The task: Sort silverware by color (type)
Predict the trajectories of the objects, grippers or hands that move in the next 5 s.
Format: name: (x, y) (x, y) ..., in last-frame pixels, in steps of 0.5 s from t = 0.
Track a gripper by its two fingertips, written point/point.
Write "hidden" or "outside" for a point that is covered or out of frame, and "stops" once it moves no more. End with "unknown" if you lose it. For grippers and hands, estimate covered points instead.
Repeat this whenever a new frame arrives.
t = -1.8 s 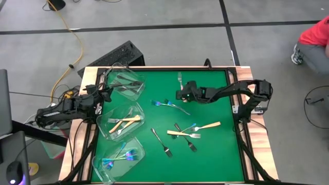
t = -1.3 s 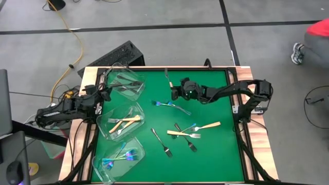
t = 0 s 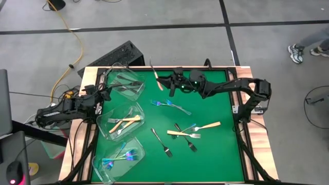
wooden-handled fork: (156, 75) (153, 74) (145, 78) (127, 92) (118, 103) (120, 112) (123, 116) (124, 118) (125, 119) stops
robot's right gripper: (156, 78)/(157, 77) (154, 77)/(154, 75) (147, 81)/(147, 80) (130, 95)/(129, 94) (120, 105)/(119, 104) (121, 114)/(120, 113) (125, 118)/(125, 117) (126, 120)/(125, 118) stops

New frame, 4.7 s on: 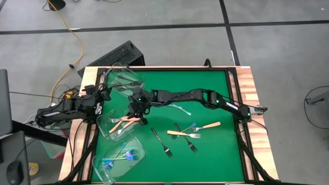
robot's left gripper: (108, 88)/(111, 88) (108, 89)/(111, 88) (108, 89)/(111, 88) (108, 89)/(111, 88) (107, 89)/(111, 88) (107, 89)/(111, 88) (107, 89)/(111, 88) (107, 89)/(111, 88) (107, 89)/(111, 88) (111, 86)/(114, 86) (117, 85)/(118, 87)
robot's right gripper: (127, 119)/(126, 117) (130, 121)/(129, 119) (129, 119)/(128, 118) (129, 119)/(128, 116) (129, 119)/(127, 115) (129, 119)/(127, 113) (126, 116)/(124, 110) (127, 113)/(126, 107) (132, 85)/(132, 78) (178, 65)/(178, 58) (210, 75)/(213, 69)

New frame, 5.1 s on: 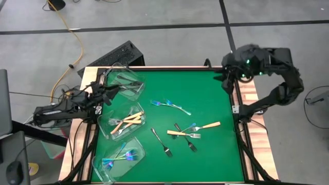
robot's right gripper: (212, 78)/(215, 72) (203, 99)/(205, 93) (185, 110)/(187, 104) (176, 112)/(177, 107) (175, 114)/(176, 109) (172, 103)/(174, 99) (172, 105)/(173, 100) (172, 106)/(174, 102) (173, 101)/(176, 97) (174, 100)/(177, 97) (176, 102)/(180, 99)

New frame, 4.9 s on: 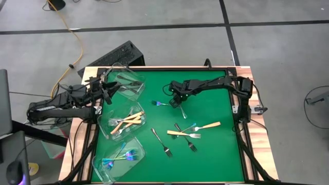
iridescent fork: (179, 104) (181, 104) (183, 103) (180, 102) (173, 98) (161, 96) (150, 104) (136, 113) (131, 121) (126, 129) (121, 138)
robot's right gripper: (176, 101)/(179, 98) (177, 102)/(180, 100) (179, 100)/(179, 100) (176, 99)/(176, 98) (167, 93)/(168, 93) (156, 91)/(157, 91) (145, 101)/(145, 100) (137, 114)/(137, 113) (135, 122)/(135, 122) (133, 124)/(133, 124) (131, 126)/(131, 125)

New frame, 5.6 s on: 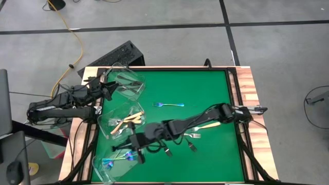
iridescent fork: (114, 149) (113, 151) (115, 153) (117, 153) (120, 156) (121, 157) (122, 157) (123, 156) (123, 156) (125, 158) (126, 162)
robot's right gripper: (117, 149)/(117, 149) (114, 153)/(114, 152) (117, 154)/(117, 154) (119, 154)/(119, 153) (120, 155)/(120, 155) (123, 159)/(122, 158) (123, 159)/(123, 158) (123, 157)/(123, 156) (124, 157)/(123, 156) (124, 158)/(123, 155) (123, 154)/(122, 152)

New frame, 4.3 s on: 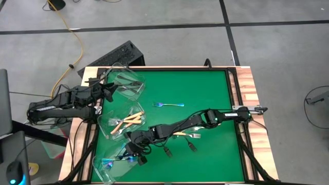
iridescent fork: (124, 156) (126, 160) (126, 163) stops
robot's right gripper: (124, 157)/(123, 155) (124, 157)/(122, 154) (121, 139)/(120, 136) (143, 97)/(143, 93) (183, 106)/(184, 103) (206, 139)/(207, 136) (197, 147)/(201, 142) (183, 143)/(188, 139) (184, 143)/(188, 139) (187, 145)/(191, 142) (190, 143)/(190, 143)

